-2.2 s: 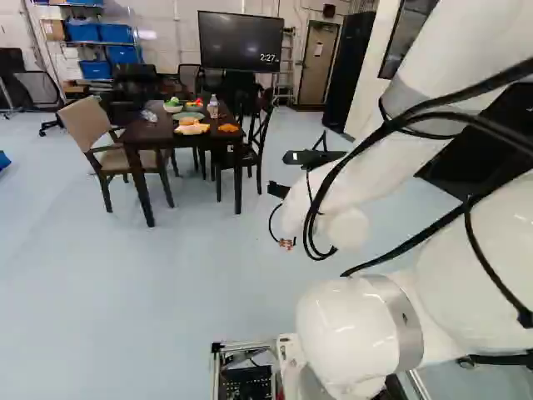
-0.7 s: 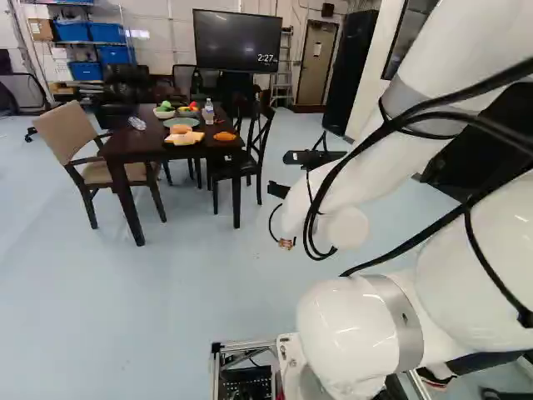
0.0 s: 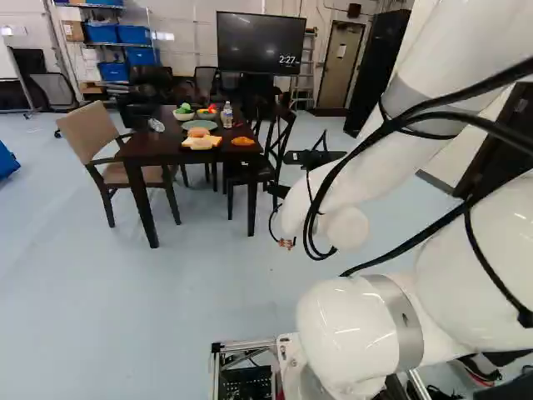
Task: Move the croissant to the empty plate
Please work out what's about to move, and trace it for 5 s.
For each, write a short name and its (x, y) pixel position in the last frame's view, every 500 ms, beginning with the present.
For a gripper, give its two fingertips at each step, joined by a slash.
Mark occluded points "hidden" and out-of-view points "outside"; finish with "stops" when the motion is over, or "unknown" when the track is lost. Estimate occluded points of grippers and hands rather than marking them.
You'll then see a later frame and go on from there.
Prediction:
golden-brown croissant: (243, 142) (265, 146) (267, 150) (269, 155) (270, 160) (271, 166) (273, 171) stops
robot's right gripper: (275, 184)/(311, 183) (275, 184)/(311, 183) (275, 184)/(311, 183) (275, 184)/(311, 183) (275, 184)/(311, 183) (275, 184)/(311, 183) (275, 184)/(311, 183) (275, 184)/(311, 183) (274, 176)/(310, 176) (272, 161)/(306, 161) (265, 156)/(298, 155)

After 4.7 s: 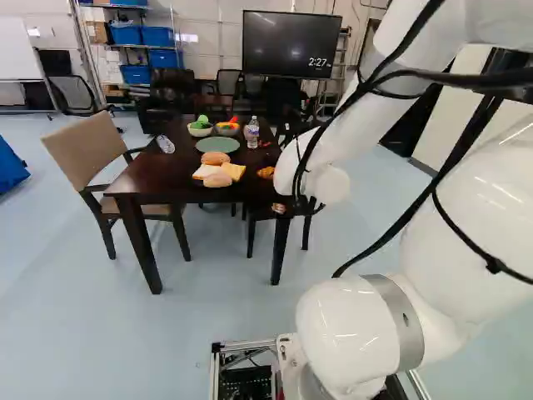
robot's right gripper: (270, 157)/(303, 157) (263, 156)/(295, 154) (257, 155)/(288, 153) (255, 154)/(285, 151) (253, 153)/(283, 150) (253, 153)/(282, 150) (254, 152)/(283, 150) (255, 157)/(283, 154) (255, 160)/(284, 157) (256, 162)/(282, 154) (258, 165)/(280, 152)

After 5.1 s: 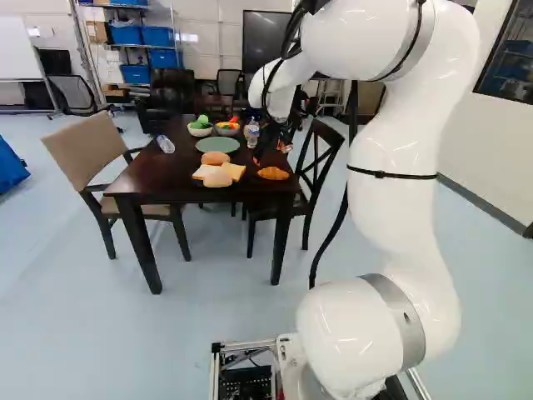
robot's right gripper: (259, 165)/(280, 151) (262, 167)/(276, 149) (265, 168)/(272, 148) (266, 169)/(272, 147) (267, 170)/(272, 149) (269, 172)/(274, 151) (271, 173)/(276, 153) (271, 172)/(277, 153) (271, 178)/(276, 159) stops

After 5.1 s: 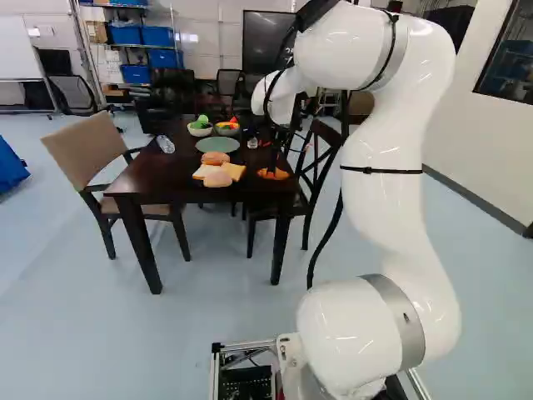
golden-brown croissant: (273, 173) (273, 173) (273, 173) (273, 173) (273, 173) (274, 168) (274, 161) (274, 153) (271, 145) (262, 141) (254, 139)
robot's right gripper: (271, 179)/(276, 160) (271, 178)/(275, 162) (271, 177)/(275, 165) (272, 177)/(274, 167) (272, 176)/(274, 167) (272, 171)/(275, 162) (273, 164)/(275, 154) (273, 156)/(276, 146) (269, 147)/(271, 138) (260, 143)/(263, 134) (252, 141)/(255, 132)

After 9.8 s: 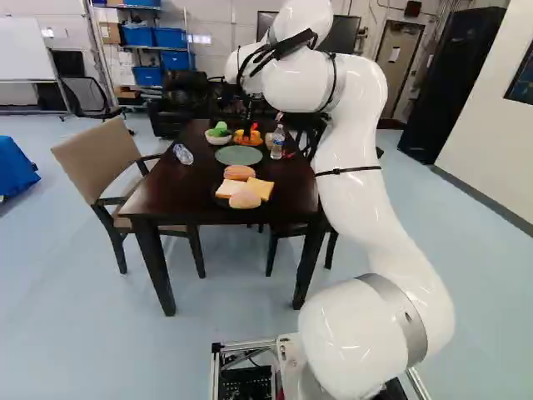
golden-brown croissant: (248, 140) (248, 140) (248, 140) (248, 141) (248, 148) (247, 152) (247, 159) stops
robot's right gripper: (246, 143)/(249, 134) (246, 143)/(249, 134) (246, 143)/(249, 134) (246, 144)/(249, 135) (246, 151)/(248, 142) (246, 156)/(248, 148) (246, 158)/(249, 145) (245, 158)/(250, 140) (245, 151)/(250, 133) (247, 145)/(252, 126) (251, 147)/(255, 128)

